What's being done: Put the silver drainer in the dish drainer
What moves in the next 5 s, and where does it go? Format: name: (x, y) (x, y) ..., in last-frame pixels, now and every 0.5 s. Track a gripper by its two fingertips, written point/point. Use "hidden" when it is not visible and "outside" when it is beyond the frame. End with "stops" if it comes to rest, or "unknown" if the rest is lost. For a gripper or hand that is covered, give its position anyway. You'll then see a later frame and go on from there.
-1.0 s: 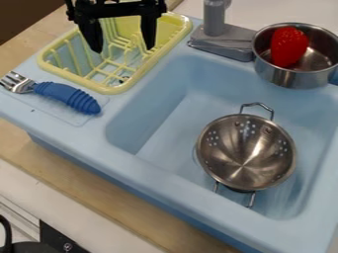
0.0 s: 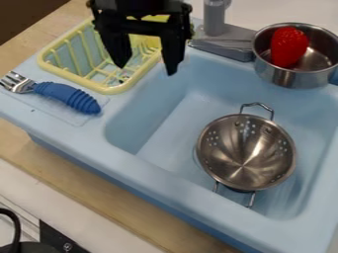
silver colander: (246, 153) (246, 153) (246, 153) (246, 153) (245, 151) (241, 145) (230, 127) (213, 111) (169, 64) (130, 29) (107, 15)
black robot gripper: (121, 68)/(171, 75) (154, 113)/(203, 123) (169, 144)/(216, 155) (186, 157)/(225, 167) (195, 156)/(212, 162) (196, 145)/(204, 149) (182, 129)/(190, 132) (161, 114)/(169, 118) (122, 76)/(129, 79) (88, 43)/(96, 44) (68, 30)/(77, 29)

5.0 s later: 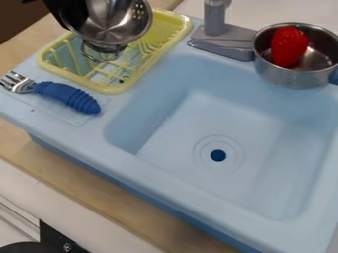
silver colander: (107, 15) (109, 22) (112, 29) (114, 37) (117, 44) (115, 52) (113, 52) stops
black robot gripper: (68, 30)/(77, 29) (73, 36)/(82, 35) (78, 42)/(87, 41) (83, 50)/(92, 48) (84, 53)/(95, 51) (77, 52)/(106, 47) (73, 48)/(107, 41) (57, 32)/(97, 28) (71, 26)/(112, 29) (93, 45)/(134, 53) (107, 67)/(149, 80)

